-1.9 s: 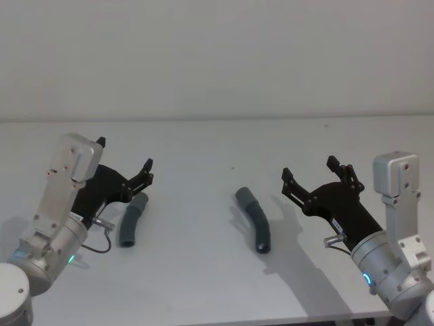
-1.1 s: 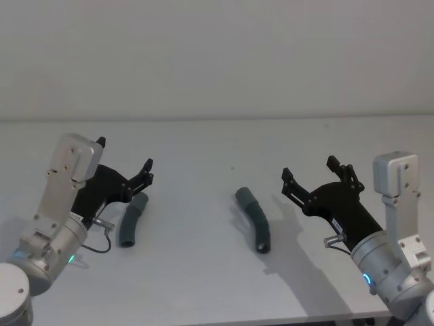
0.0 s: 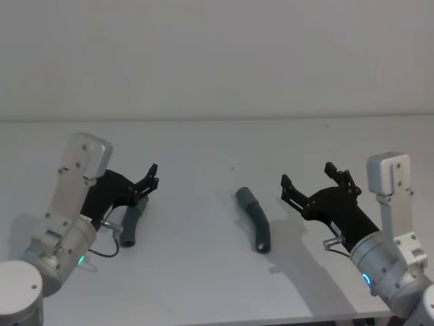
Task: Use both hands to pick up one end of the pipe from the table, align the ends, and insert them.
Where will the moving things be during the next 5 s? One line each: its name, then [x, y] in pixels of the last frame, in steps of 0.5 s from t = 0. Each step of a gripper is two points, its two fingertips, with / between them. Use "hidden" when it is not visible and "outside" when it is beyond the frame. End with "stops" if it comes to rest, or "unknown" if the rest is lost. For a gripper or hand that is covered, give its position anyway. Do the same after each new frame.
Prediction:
gray hose with white connector: [134, 216] [134, 216] [134, 216] [134, 216] [134, 216] [134, 216] [134, 216] [133, 215] [134, 215] [134, 215] [135, 204]
robot's left gripper: [110, 146]/[154, 167] [110, 172]/[155, 189] [99, 194]/[145, 209] [101, 204]/[146, 216] [104, 204]/[148, 215] [110, 200]/[153, 210] [116, 201]/[157, 212] [120, 205]/[150, 213] [128, 208]/[141, 212] [128, 209]/[142, 213] [130, 196]/[143, 200]
robot's right gripper: [284, 177]/[327, 164] [274, 202]/[313, 188] [265, 217]/[302, 201] [265, 218]/[302, 202] [264, 219]/[302, 202] [265, 219]/[302, 202] [265, 219]/[302, 202] [265, 219]/[302, 202] [265, 219]/[302, 202] [264, 218]/[302, 202] [260, 212]/[298, 193]

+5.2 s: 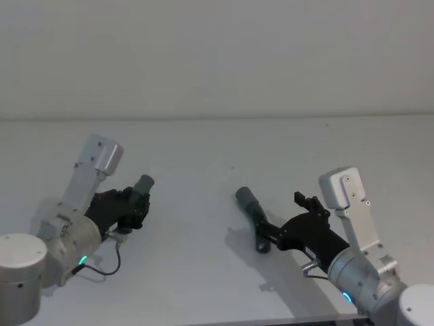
gray hose with white connector: [136, 199] [142, 195] [147, 195] [150, 198] [151, 203] [154, 208] [154, 208] [155, 205] [159, 202] [163, 205] [162, 213]
gray hose with open cuff: [256, 218] [256, 218] [256, 218] [256, 218] [256, 217] [254, 213] [255, 209] [257, 206] [257, 198] [256, 194] [259, 213]
robot's left gripper: [132, 191]/[145, 196] [140, 187]/[152, 195] [146, 186]/[155, 197] [148, 193]/[155, 205] [148, 198]/[155, 211] [152, 203]/[159, 216] [152, 204]/[158, 216] [152, 201]/[159, 213] [159, 195]/[165, 209] [162, 198]/[167, 213] [163, 207]/[166, 222]
robot's right gripper: [256, 213]/[295, 194] [243, 229]/[283, 210] [234, 229]/[274, 211] [237, 222]/[275, 206] [240, 226]/[279, 212] [246, 222]/[274, 213] [257, 219]/[268, 216] [259, 218]/[269, 214] [260, 206]/[269, 201] [261, 201]/[270, 193] [264, 221]/[270, 209]

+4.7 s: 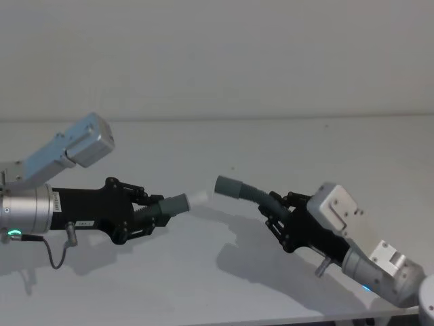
gray hose with white connector: [164, 209] [161, 215] [153, 223] [146, 228] [149, 227] [159, 226] [164, 225] [164, 225] [166, 223] [169, 220] [171, 217]
gray hose with open cuff: [256, 196] [261, 223] [271, 229] [275, 224] [272, 228] [267, 229] [266, 222] [267, 216] stops
robot's left gripper: [163, 202]/[168, 217] [161, 210]/[164, 225] [154, 217]/[156, 232] [148, 223]/[149, 239] [151, 222]/[152, 237] [163, 220]/[164, 234] [168, 220]/[169, 234] [168, 220]/[169, 234] [168, 218]/[169, 232] [172, 214]/[173, 228] [175, 211]/[176, 225]
robot's right gripper: [262, 207]/[269, 197] [268, 231]/[273, 219] [279, 238]/[284, 225] [284, 230]/[288, 218] [281, 235]/[285, 222] [274, 240]/[279, 227] [274, 230]/[280, 217] [275, 224]/[280, 211] stops

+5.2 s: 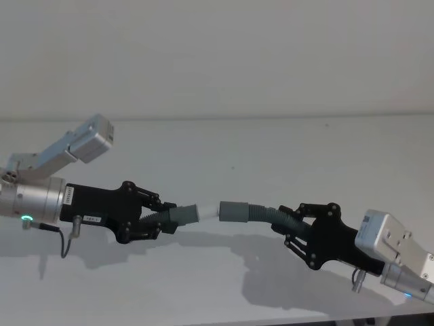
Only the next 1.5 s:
gray hose with white connector: [172, 216] [178, 216] [184, 217] [187, 217]
robot's left gripper: [176, 211]/[177, 224] [179, 209]/[180, 223] [186, 211]/[186, 225] [193, 212]/[193, 226]

